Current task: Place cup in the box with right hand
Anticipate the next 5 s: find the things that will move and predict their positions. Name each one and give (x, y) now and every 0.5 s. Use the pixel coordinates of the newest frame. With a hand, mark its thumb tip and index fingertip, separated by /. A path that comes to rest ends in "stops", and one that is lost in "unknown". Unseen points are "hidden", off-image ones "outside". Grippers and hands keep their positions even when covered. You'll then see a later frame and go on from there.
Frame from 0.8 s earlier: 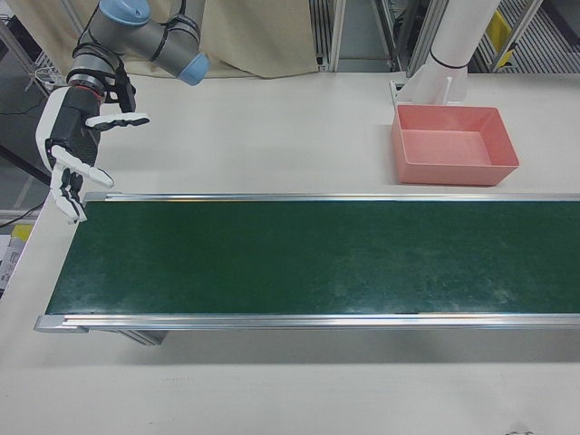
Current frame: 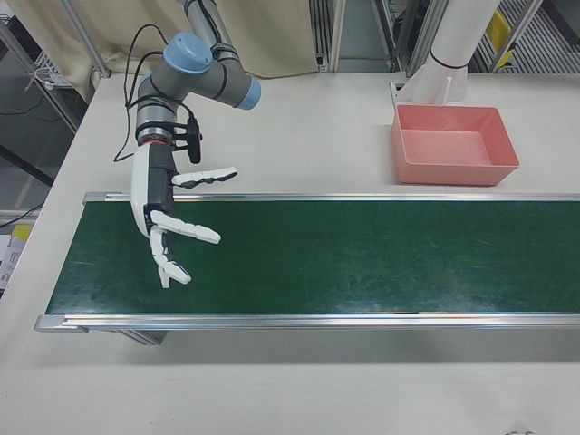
blue plastic cup: hidden hidden hidden hidden hidden hidden (551, 254) (501, 252) (450, 251) (393, 251) (336, 251)
five-fingered robot hand: (237, 171)/(219, 239) (296, 195)/(282, 263) (326, 210)/(313, 279) (327, 215)/(312, 285) (328, 220)/(311, 292) (331, 223)/(314, 295) (335, 222)/(321, 292) (339, 218)/(327, 290) (341, 216)/(330, 289) (340, 218)/(328, 290) (339, 220)/(326, 291)

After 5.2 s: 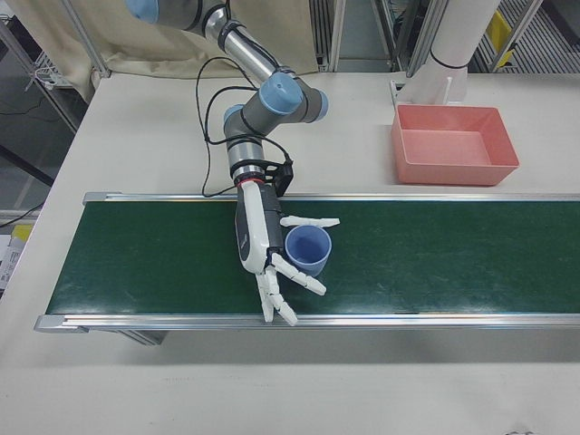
blue plastic cup: (308, 251) (333, 210) (358, 169) (391, 130) (452, 97) (444, 115) (440, 124) hidden hidden (431, 129) (431, 129)
five-fingered robot hand: (339, 221)/(324, 292) (362, 184)/(355, 245) (384, 146)/(386, 198) (414, 109)/(426, 152) (466, 72)/(489, 110) (466, 97)/(483, 121) (467, 95)/(485, 126) (469, 66)/(495, 126) (402, 85)/(417, 155) (334, 98)/(335, 175) (258, 95)/(243, 167)

